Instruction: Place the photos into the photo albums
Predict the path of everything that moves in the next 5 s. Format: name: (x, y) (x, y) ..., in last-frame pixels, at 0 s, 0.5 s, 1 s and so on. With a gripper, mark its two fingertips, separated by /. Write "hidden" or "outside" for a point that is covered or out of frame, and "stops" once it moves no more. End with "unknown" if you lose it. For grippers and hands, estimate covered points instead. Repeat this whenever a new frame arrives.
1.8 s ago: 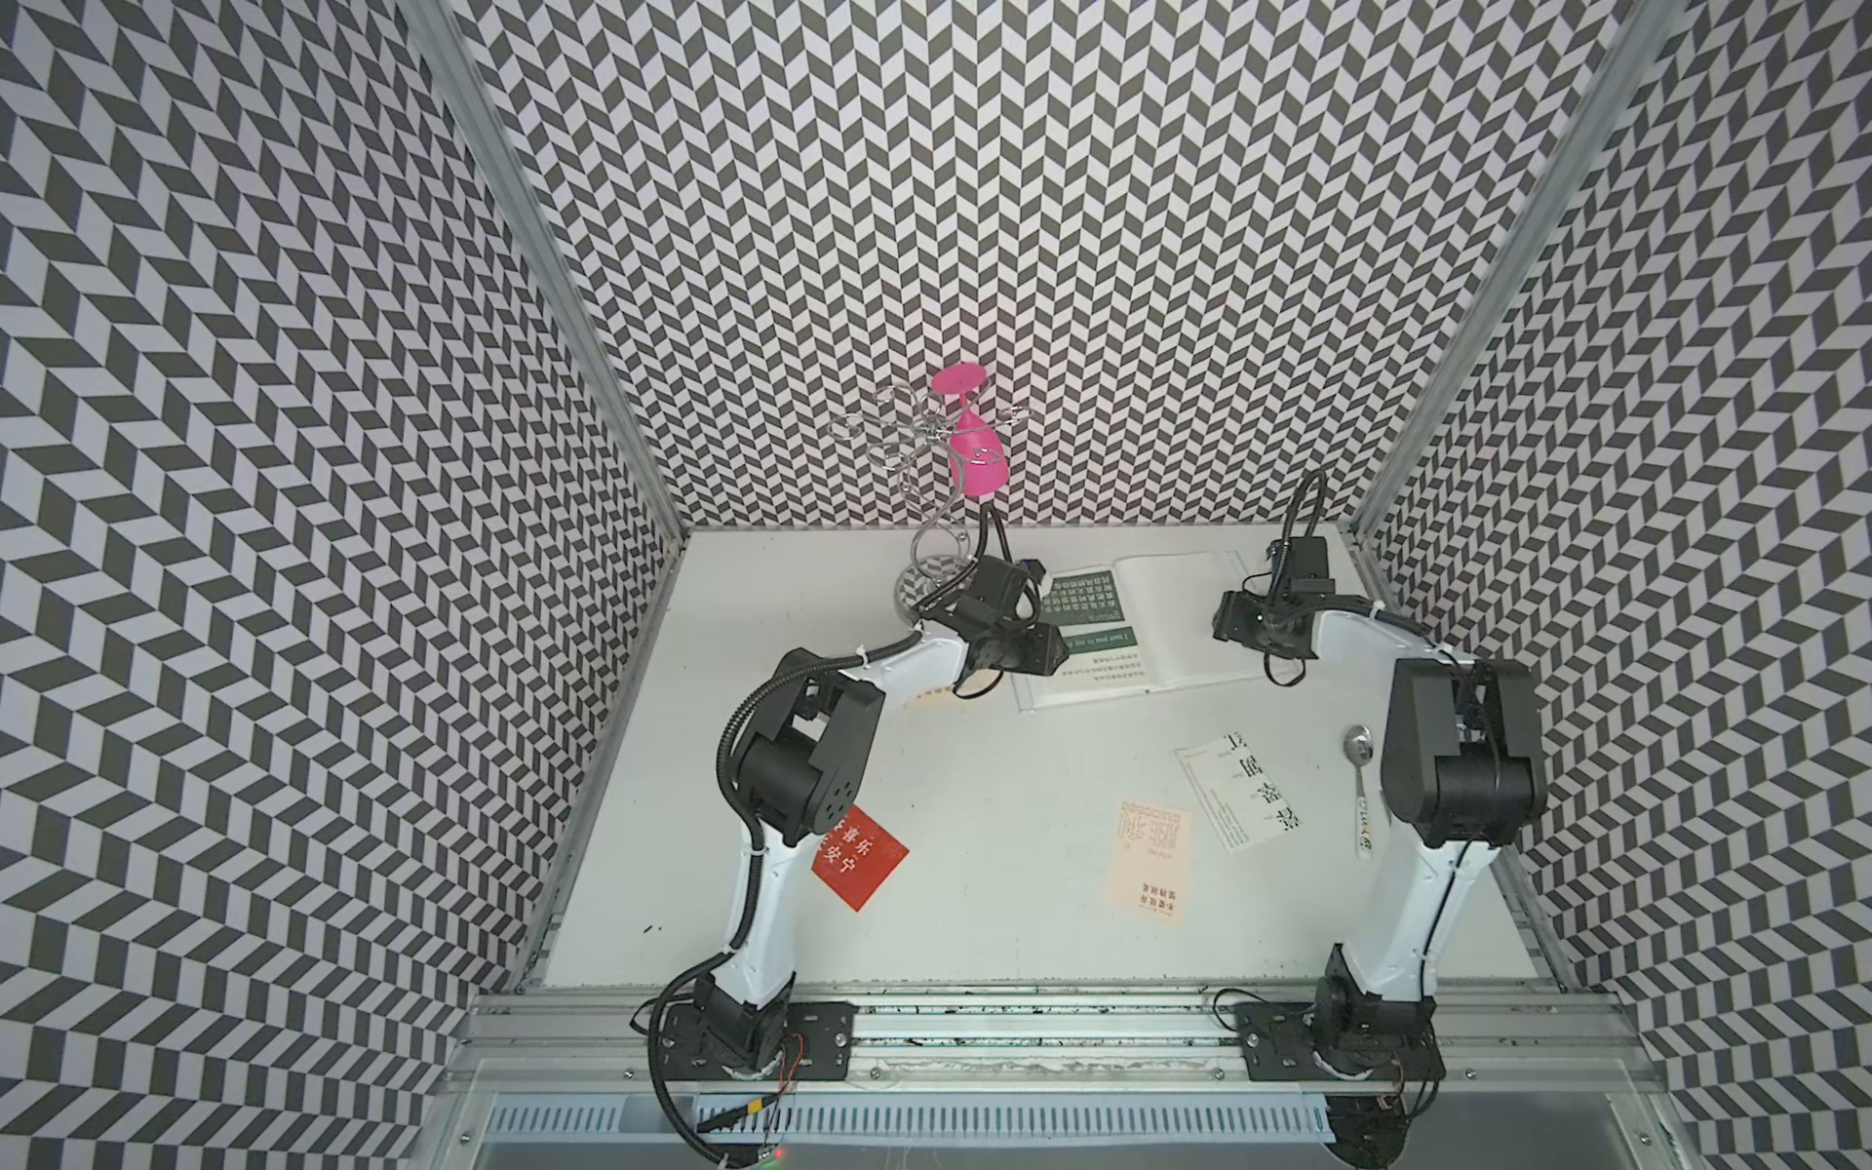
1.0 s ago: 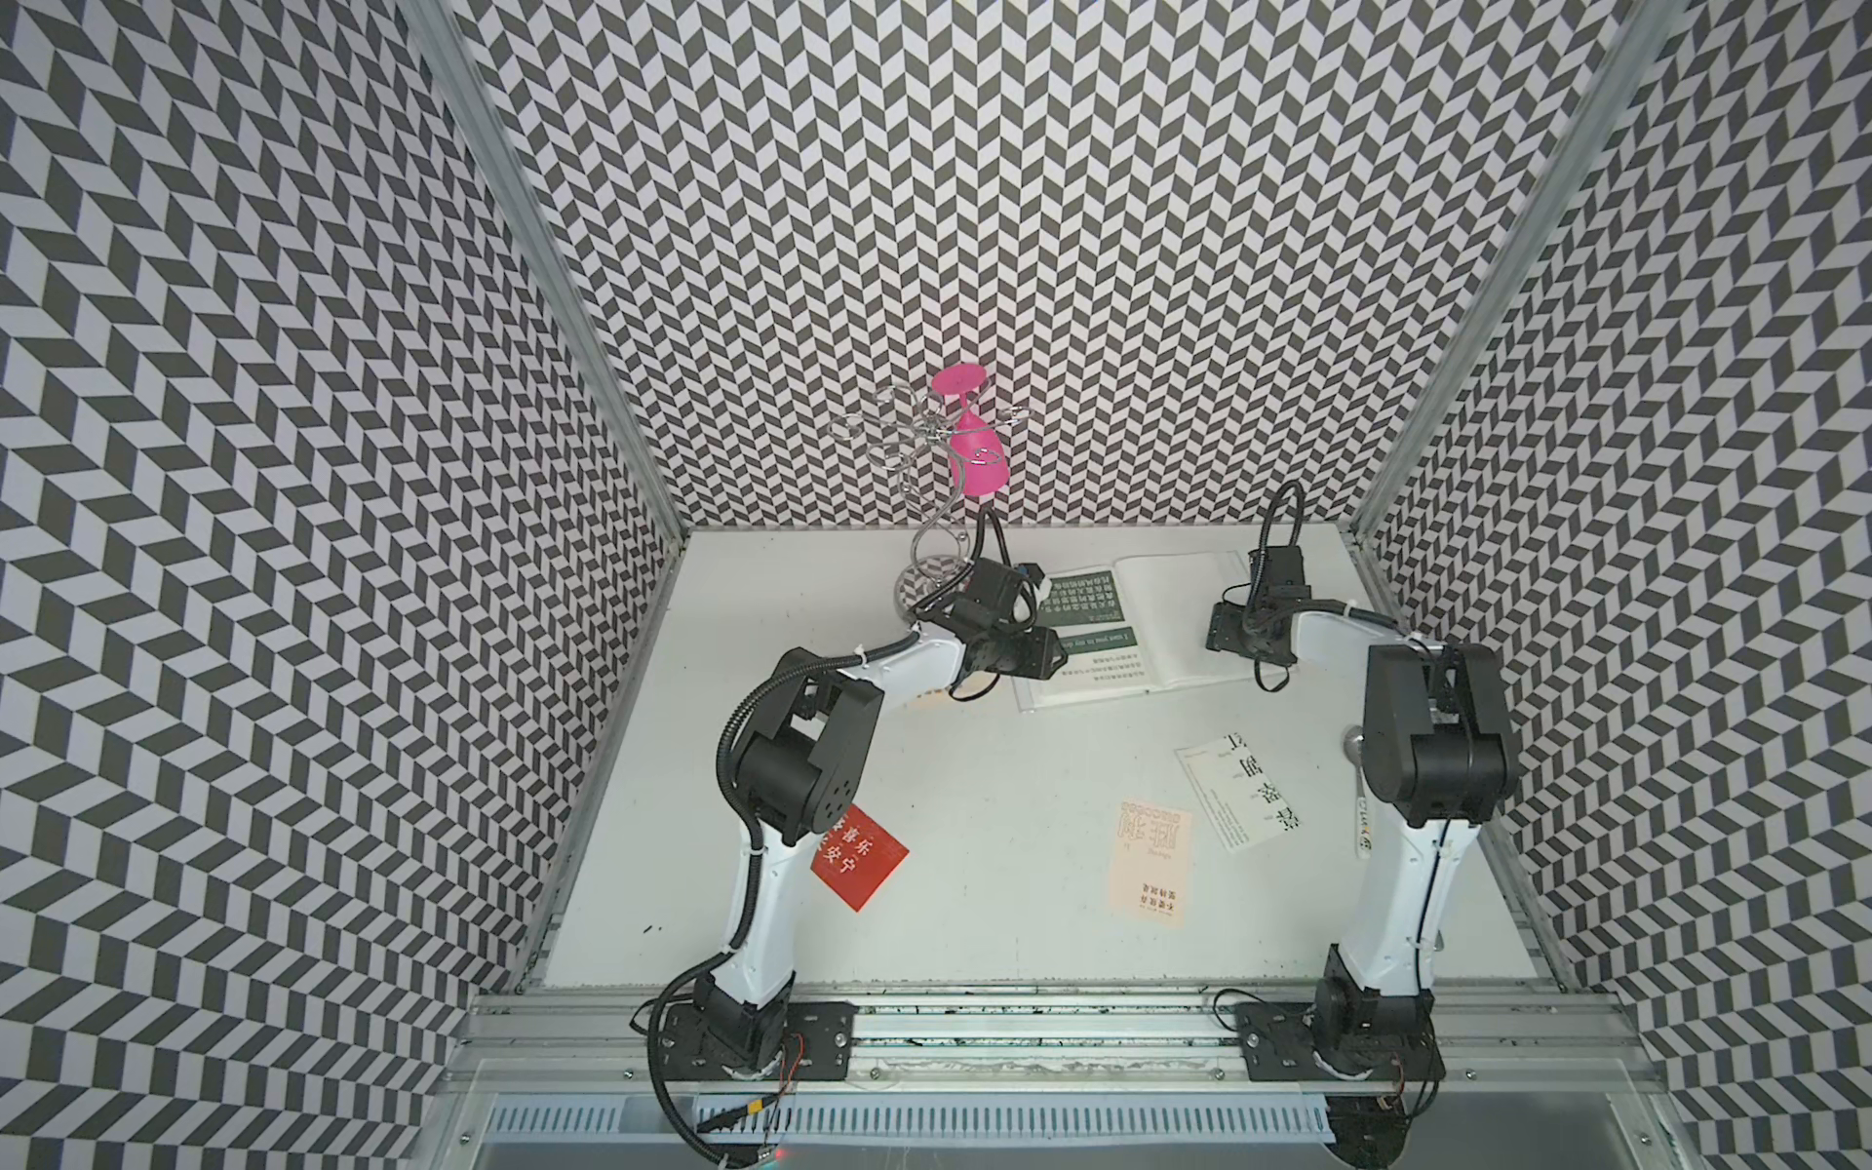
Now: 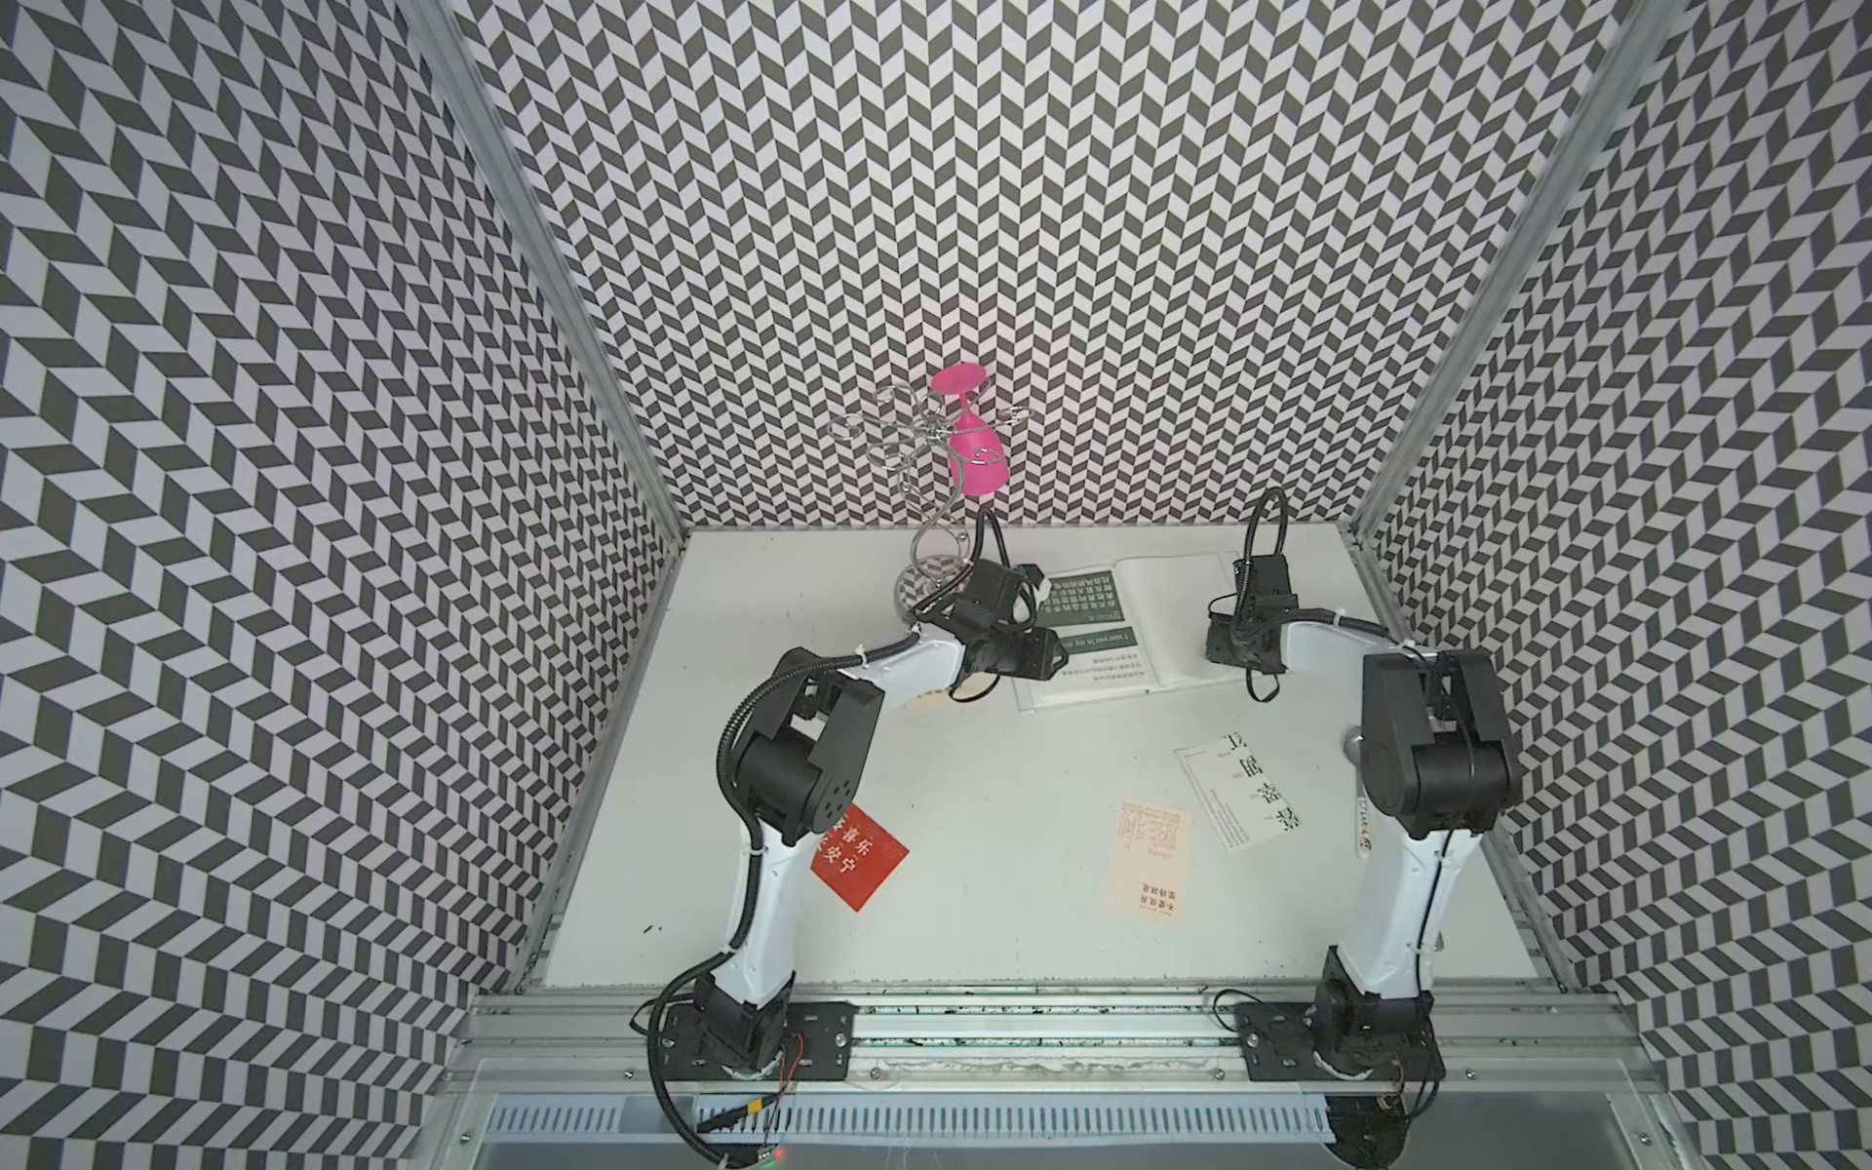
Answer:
white card with black characters: (1237, 787) (1237, 787) (1237, 787) (1237, 787) (1237, 787) (1237, 787) (1237, 787) (1237, 787) (1236, 783) (1242, 748) (1254, 693)
robot's left gripper: (1046, 656)/(1068, 659) (1042, 654)/(1064, 656) (1039, 626)/(1061, 628) (1034, 609)/(1057, 613) (1029, 600)/(1053, 604) (1053, 587)/(1078, 595) (1190, 696)/(1209, 710) (1211, 761)/(1228, 775) stops
robot's right gripper: (1220, 644)/(1246, 649) (1224, 632)/(1227, 632) (1133, 651)/(1137, 652) (1078, 674)/(1104, 677) (1056, 665)/(1088, 669) (1103, 636)/(1137, 644) (1228, 750)/(1258, 779) (1246, 785)/(1274, 819) (1248, 797)/(1272, 832) (1243, 806)/(1248, 815) (1261, 779)/(1263, 781)

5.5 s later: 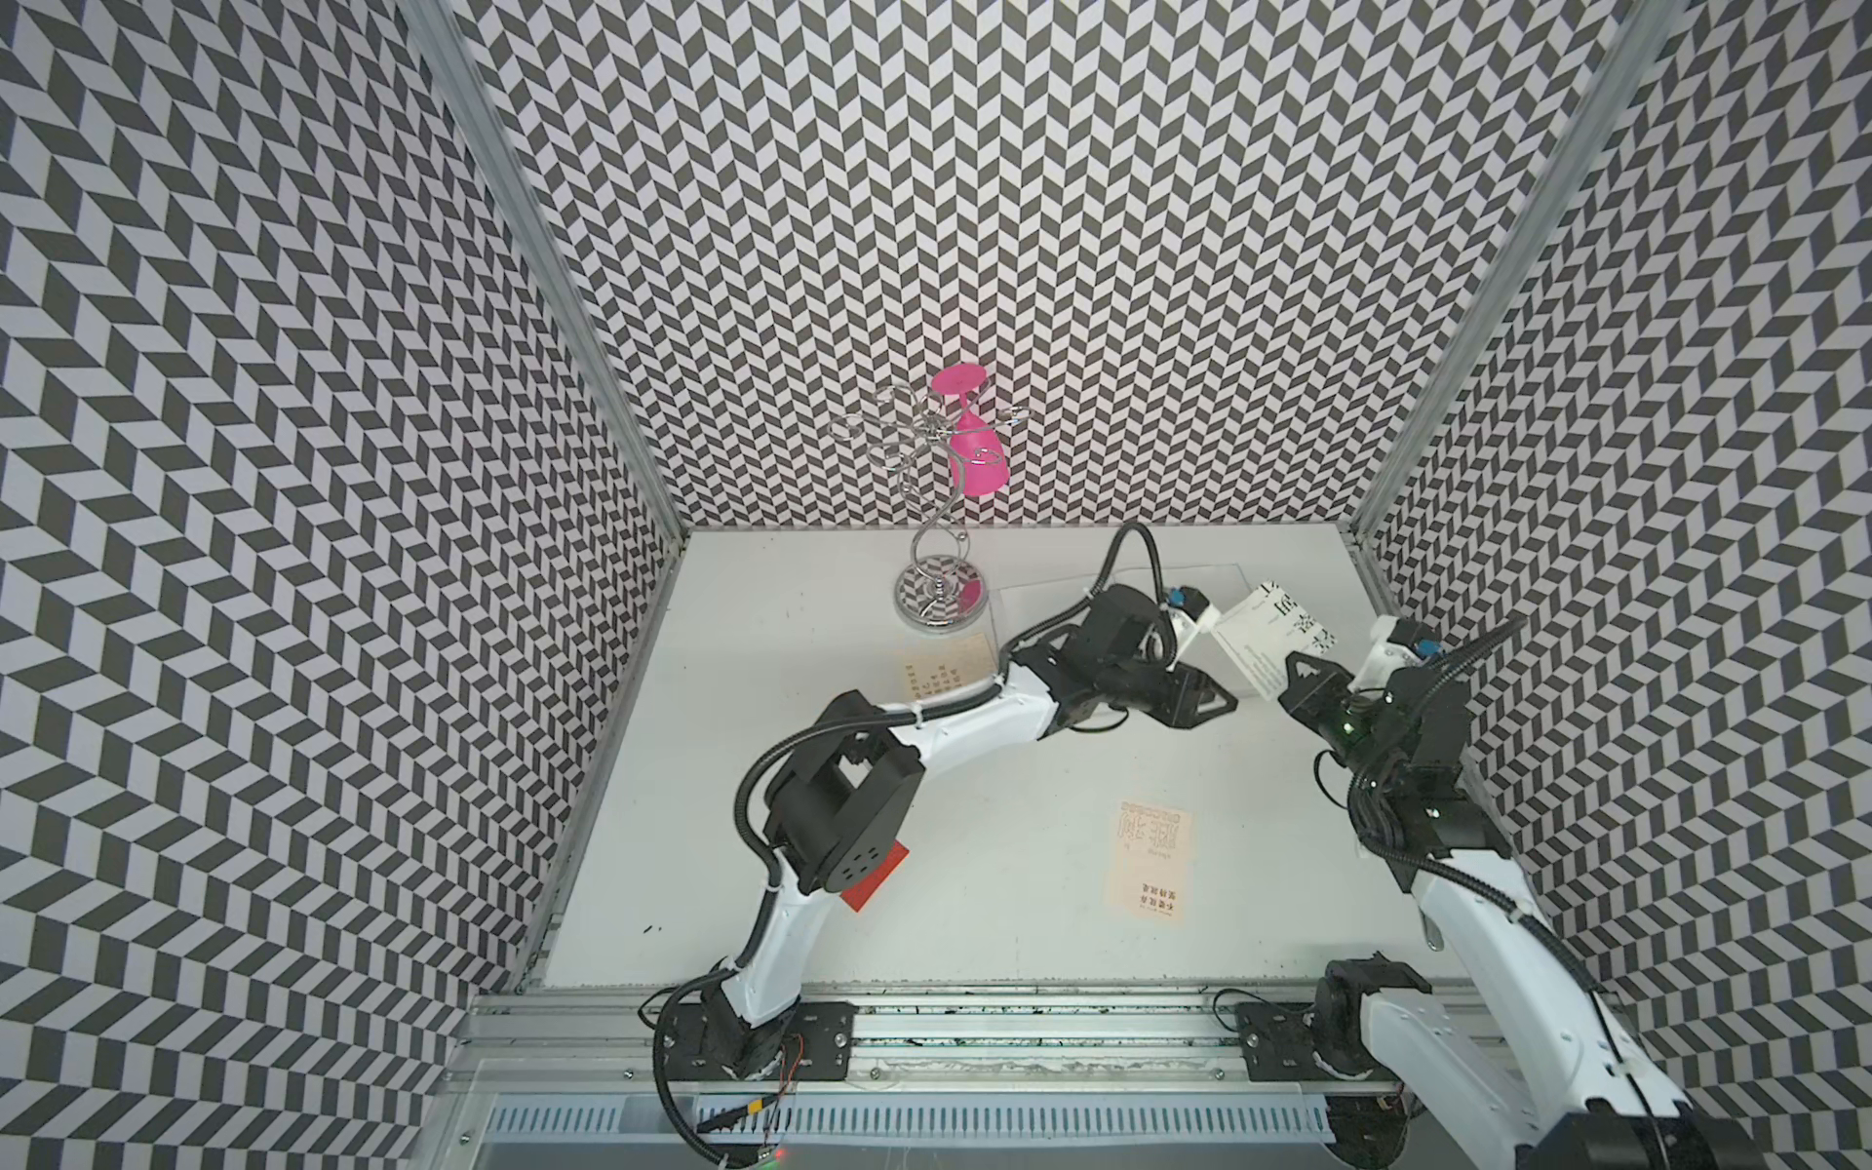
white card with black characters: (1267, 638) (1182, 605) (1171, 603) (1175, 612) (1175, 616) (1173, 614) (1173, 621) (1173, 629) (1172, 637) (1171, 644) (1166, 651)
robot's left gripper: (1215, 695)/(1234, 704) (1084, 644)/(1103, 649) (1067, 677)/(1087, 682) stops
robot's right gripper: (1289, 658)/(1291, 659) (1205, 597)/(1207, 597) (1191, 597)/(1193, 597) (1200, 618)/(1202, 617) (1206, 610)/(1208, 610) (1194, 615)/(1196, 615) (1197, 622)/(1199, 621) (1197, 627)/(1199, 626) (1197, 630)/(1202, 628) (1200, 636)/(1217, 634) (1201, 647)/(1203, 647)

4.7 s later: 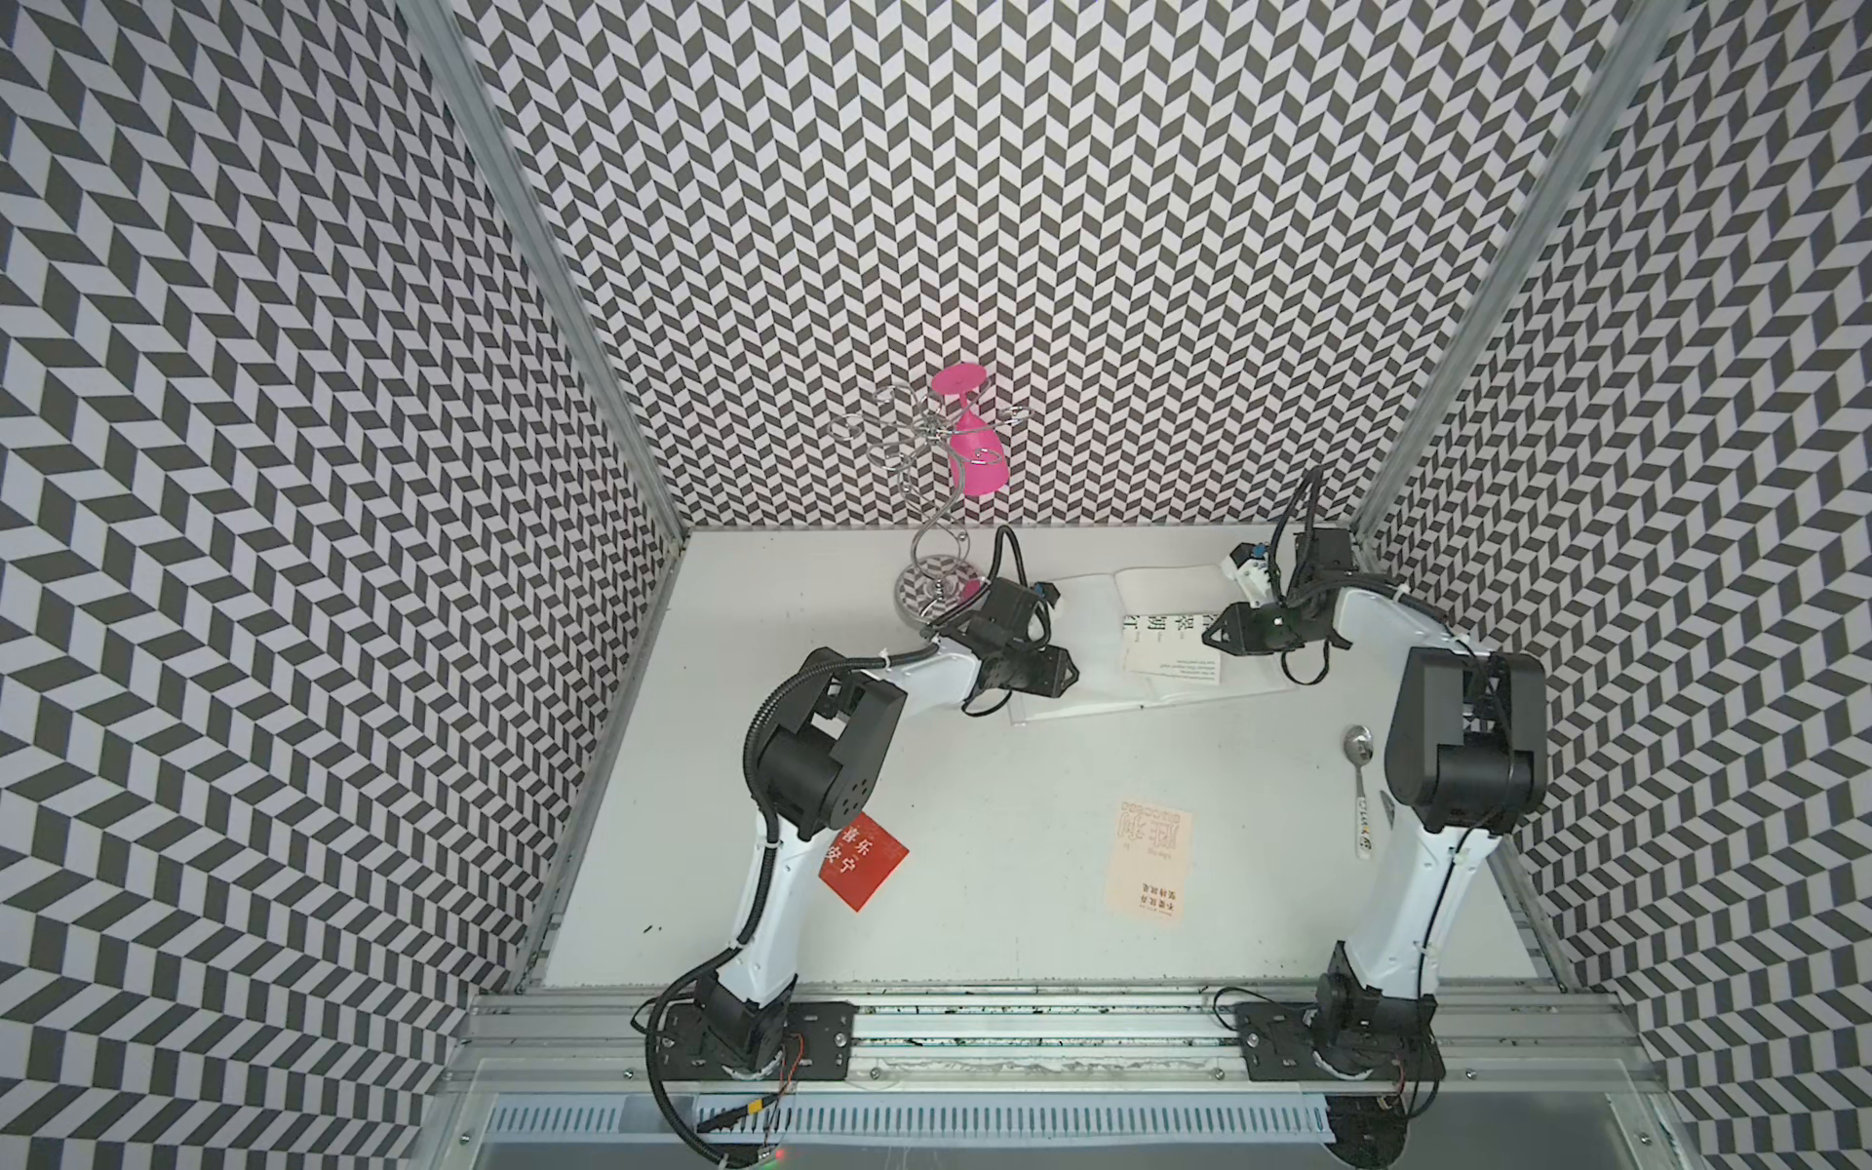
white card with black characters: (1170, 646) (1164, 654) (1160, 660) (1155, 667) (1152, 664) (1147, 662) (1130, 665) (1097, 667) stops
robot's left gripper: (1054, 672)/(1074, 676) (1054, 672)/(1074, 676) (1047, 673)/(1068, 676) (1045, 672)/(1066, 675) (1029, 670)/(1050, 673) (1000, 670)/(1021, 671) stops
robot's right gripper: (1205, 638)/(1214, 638) (1201, 649)/(1202, 650) (1209, 661)/(1210, 661) (1194, 656)/(1196, 655) (1185, 645)/(1194, 644) (1179, 639)/(1181, 639) (1169, 637)/(1170, 637) (1126, 642)/(1127, 641) (1120, 642)/(1124, 641) (1123, 621)/(1136, 620) (1121, 636)/(1138, 638)

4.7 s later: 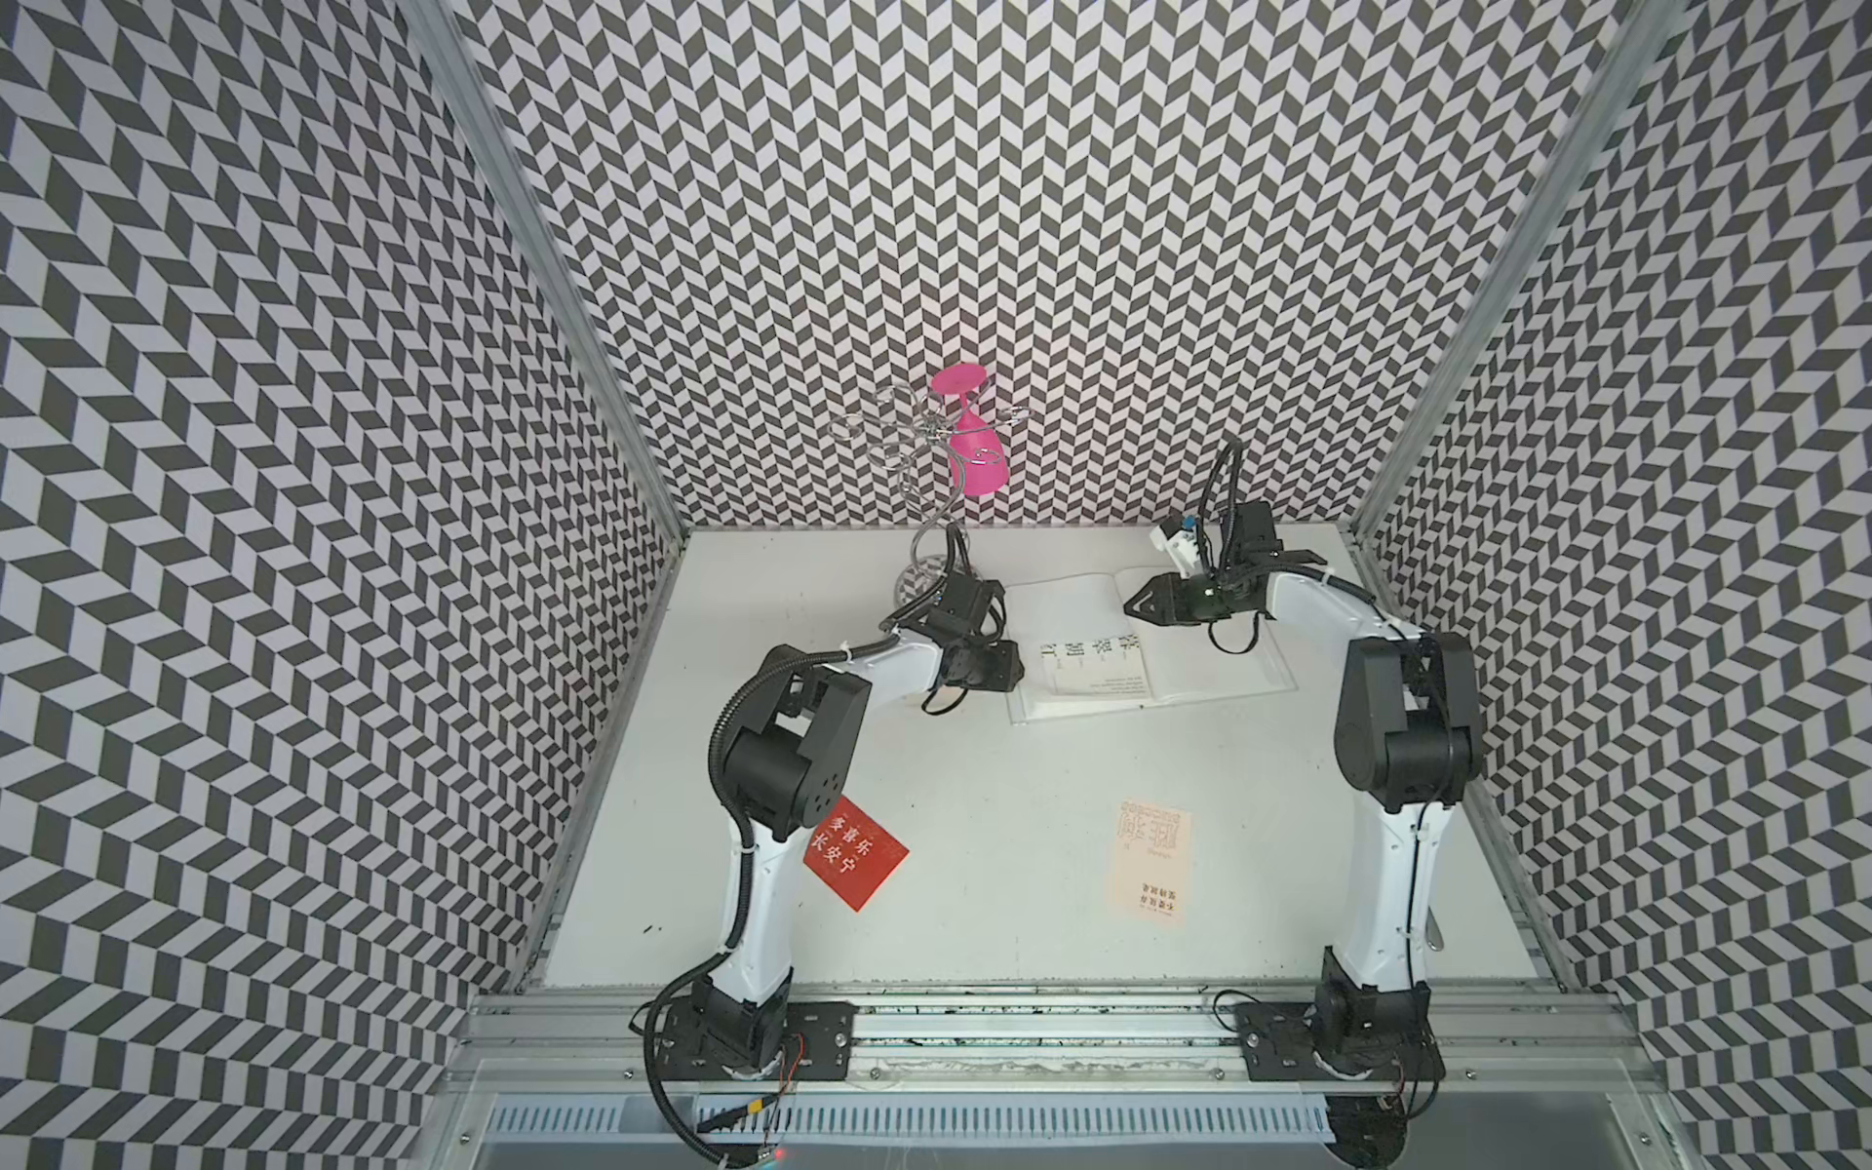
robot's left gripper: (1004, 671)/(1024, 673) (1006, 659)/(1028, 660) (1010, 662)/(1032, 662) (1010, 662)/(1032, 663) (1003, 654)/(1026, 655) (867, 656)/(893, 650) (792, 755)/(820, 734) (795, 779)/(823, 752) (801, 798)/(828, 767) (805, 813)/(833, 781) (806, 815)/(833, 783)
robot's right gripper: (1125, 609)/(1140, 609) (1119, 643)/(1136, 645) (1122, 644)/(1141, 645) (1108, 650)/(1126, 651) (1112, 646)/(1132, 648) (1092, 627)/(1115, 628) (953, 814)/(973, 819) (922, 863)/(943, 877) (894, 876)/(914, 892) (876, 874)/(896, 890) (876, 869)/(895, 886)

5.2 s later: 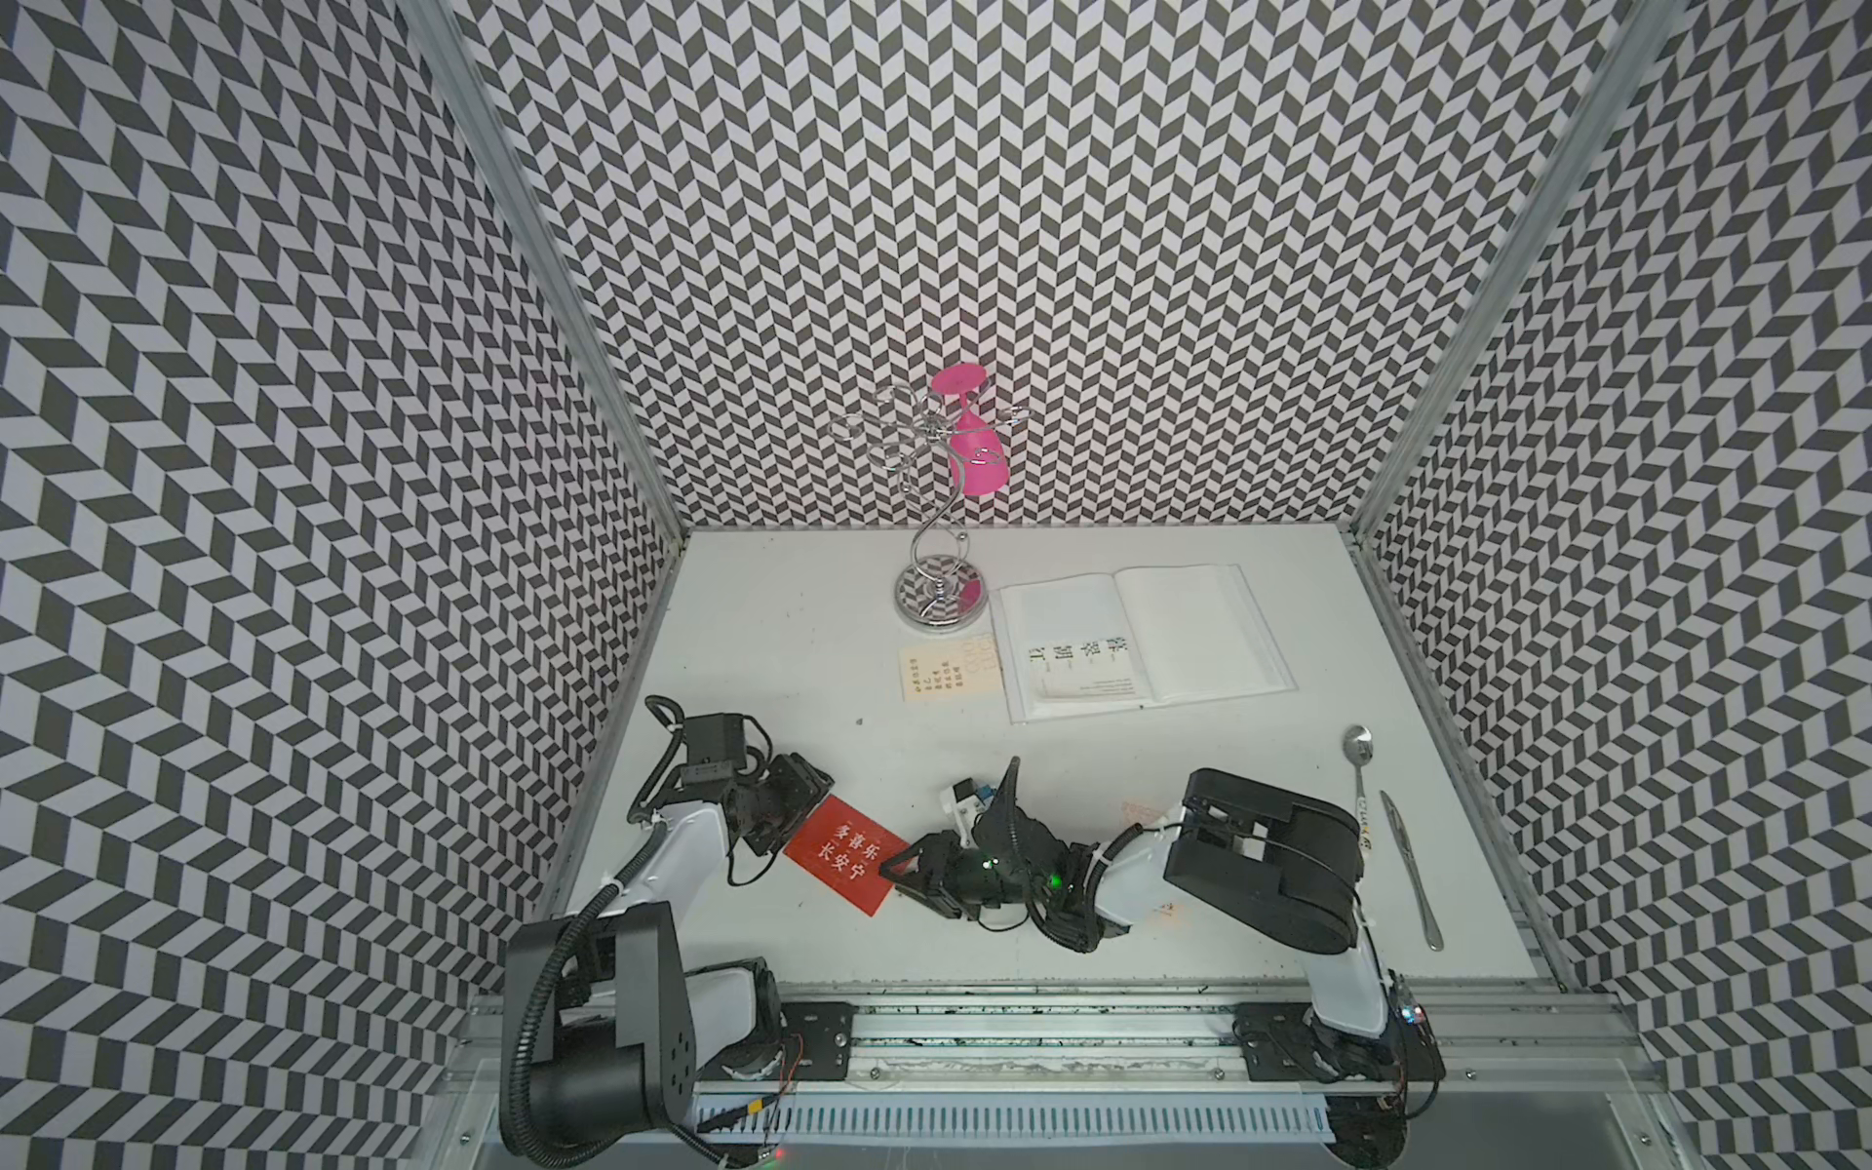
red card with white characters: (848, 854) (857, 847) (867, 840) (878, 839) (933, 658) (1109, 538) (1140, 557) (1163, 572) (1168, 587) stops
robot's left gripper: (806, 815)/(833, 783) (809, 813)/(834, 782) (819, 816)/(843, 784) (824, 820)/(847, 788) (819, 691)/(850, 674) (976, 608)/(1009, 605) (1055, 627)/(1086, 630) (1053, 649)/(1083, 653) (1044, 650)/(1075, 655) stops
robot's right gripper: (882, 865)/(897, 880) (891, 848)/(902, 860) (893, 841)/(898, 848) (893, 834)/(894, 836) (949, 661)/(950, 661) (1115, 542)/(1117, 542) (1146, 547)/(1148, 547) (1178, 570)/(1179, 570) (1188, 588)/(1190, 588) stops

